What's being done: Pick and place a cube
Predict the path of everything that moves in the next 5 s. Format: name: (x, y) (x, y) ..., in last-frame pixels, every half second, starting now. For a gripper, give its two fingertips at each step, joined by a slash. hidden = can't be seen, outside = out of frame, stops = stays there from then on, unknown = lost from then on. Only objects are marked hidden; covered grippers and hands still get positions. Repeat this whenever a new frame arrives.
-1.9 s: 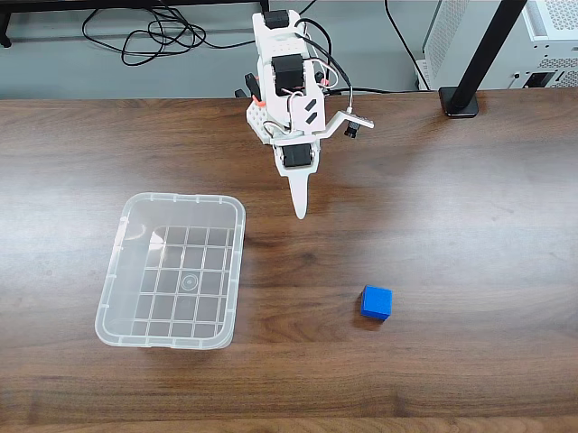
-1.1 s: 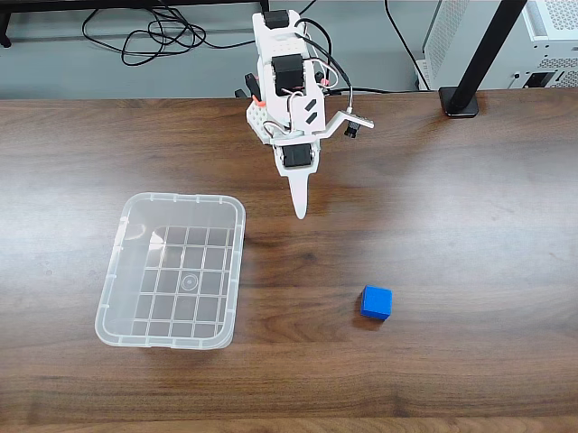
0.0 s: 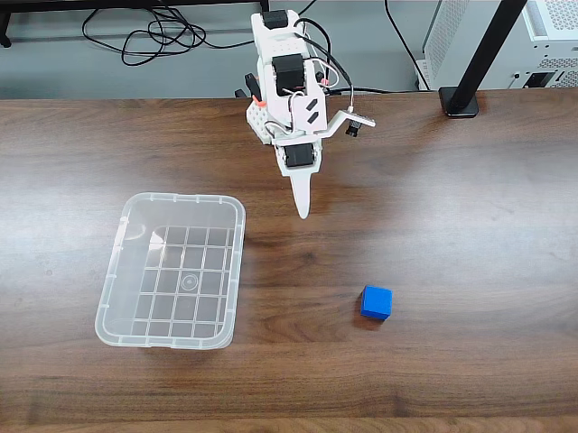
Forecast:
blue cube: (376, 302) (376, 302) (376, 302) (376, 302) (376, 302) (376, 302) (376, 302) (376, 302) (371, 305) (365, 309) (360, 312)
white robot gripper: (303, 217)/(303, 214) (316, 215)/(315, 211) (325, 209)/(324, 206) (313, 213)/(312, 209) (324, 249)/(324, 237) (335, 286)/(336, 264) (346, 322)/(348, 291) (373, 335)/(373, 297) (368, 331)/(368, 299) (362, 328)/(363, 302) (357, 325)/(359, 305)

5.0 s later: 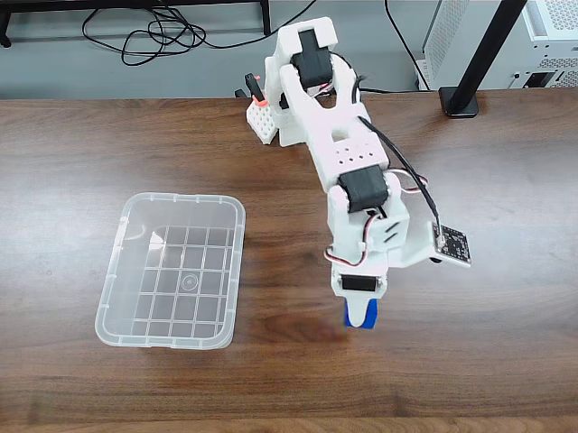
blue cube: (360, 312) (265, 297) (170, 281) (156, 294) stops
white robot gripper: (357, 325)/(359, 305) (255, 308)/(264, 287) (154, 291)/(170, 270) (139, 284)/(159, 259) (278, 199)/(278, 194) (290, 208)/(290, 204) (300, 215)/(300, 211) (294, 215)/(294, 211) stops

